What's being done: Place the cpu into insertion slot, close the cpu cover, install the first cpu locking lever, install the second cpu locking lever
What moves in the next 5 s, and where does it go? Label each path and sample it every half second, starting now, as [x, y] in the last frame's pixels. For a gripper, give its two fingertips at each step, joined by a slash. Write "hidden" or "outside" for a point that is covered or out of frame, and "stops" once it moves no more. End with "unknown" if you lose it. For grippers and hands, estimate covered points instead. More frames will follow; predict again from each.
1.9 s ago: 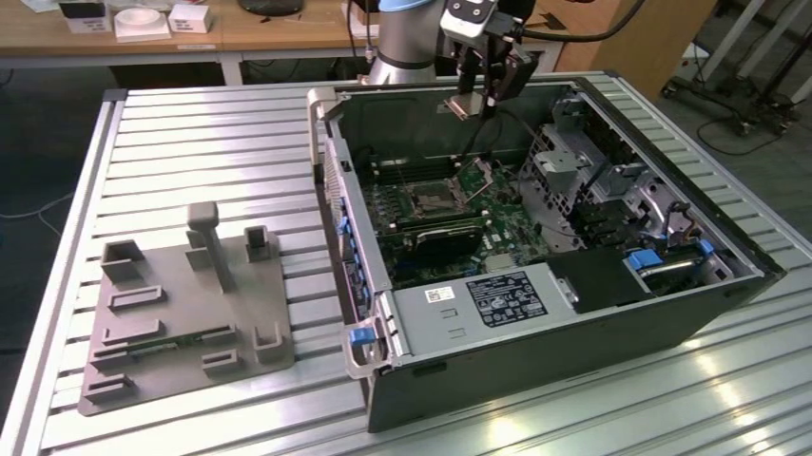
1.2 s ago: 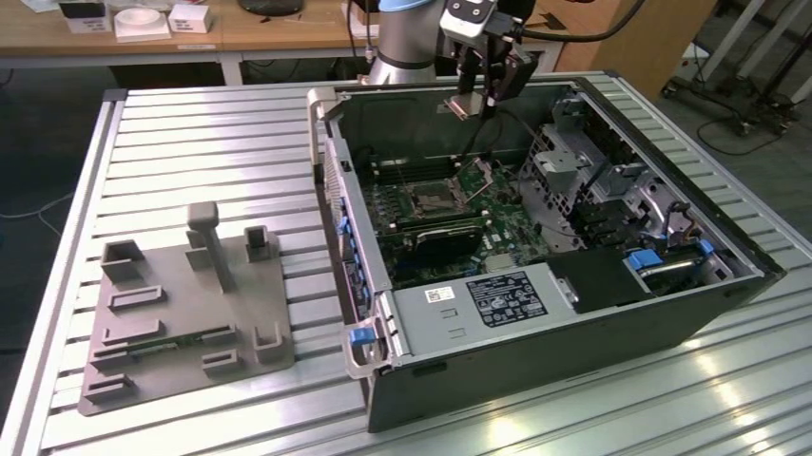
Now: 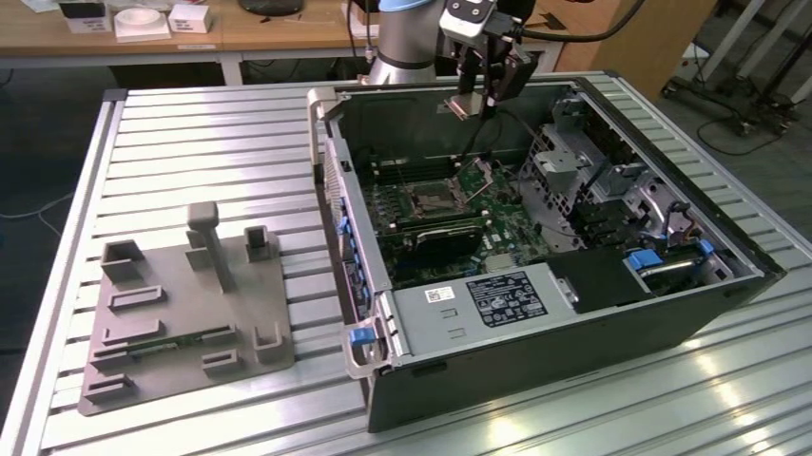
silver square CPU: [467, 105] [467, 105] [466, 106] [466, 106] [463, 110] [460, 113] [458, 116] [457, 118] [457, 119] [456, 122] [455, 127]
gripper: [486, 124]/[468, 105] [486, 124]/[468, 105] [486, 125]/[468, 105] [485, 126]/[468, 106] [481, 130]/[465, 110] [478, 135]/[464, 115] [476, 139]/[463, 119] stops

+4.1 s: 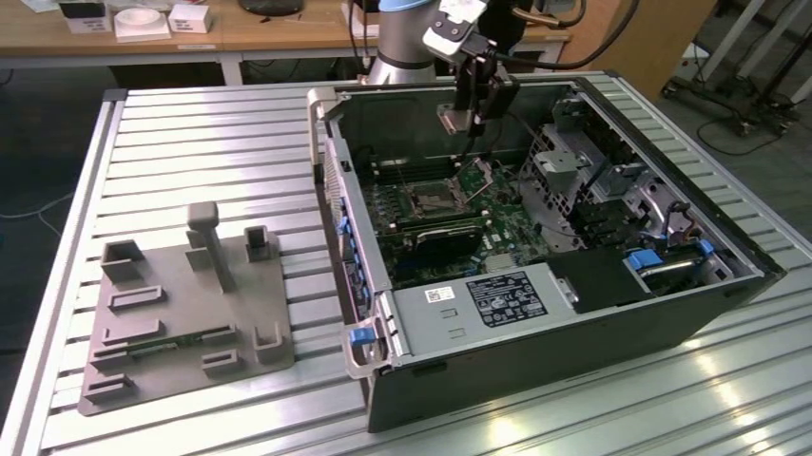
silver square CPU: [457, 119] [456, 123] [454, 128] [453, 132] [452, 136] [451, 141] [449, 146] [448, 150] [446, 154] [445, 158] [444, 163]
gripper: [475, 141]/[462, 120] [475, 141]/[462, 121] [474, 145]/[461, 124] [472, 150]/[460, 129] [470, 155]/[458, 134] [469, 159]/[457, 139] [466, 164]/[455, 144] [464, 168]/[453, 148] [463, 172]/[451, 151] [461, 176]/[450, 155] [459, 180]/[449, 159]

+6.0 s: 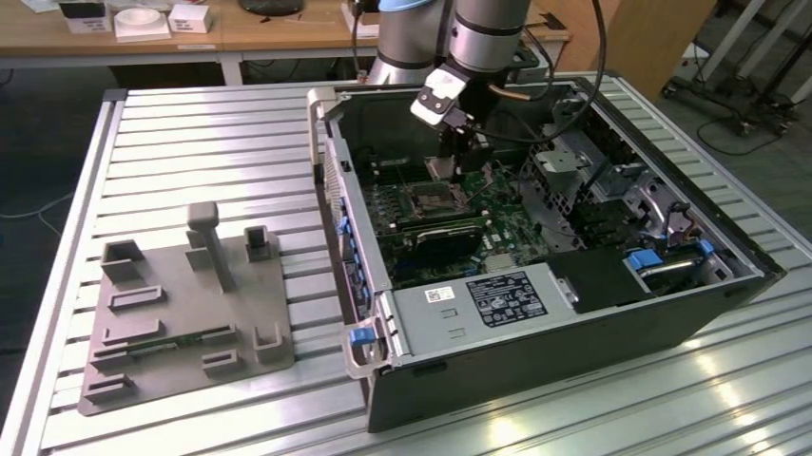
silver square CPU: [443, 167] [442, 169] [442, 170] [442, 172] [442, 173] [441, 174] [441, 174] [441, 176] [441, 179] stops
gripper: [458, 185]/[447, 164] [458, 185]/[447, 164] [457, 185]/[447, 165] [457, 187]/[446, 167] [456, 189]/[446, 169] [456, 190]/[446, 169] [456, 190]/[446, 169] [456, 191]/[445, 171] [454, 195]/[444, 174] [453, 198]/[443, 178] [451, 201]/[441, 181]

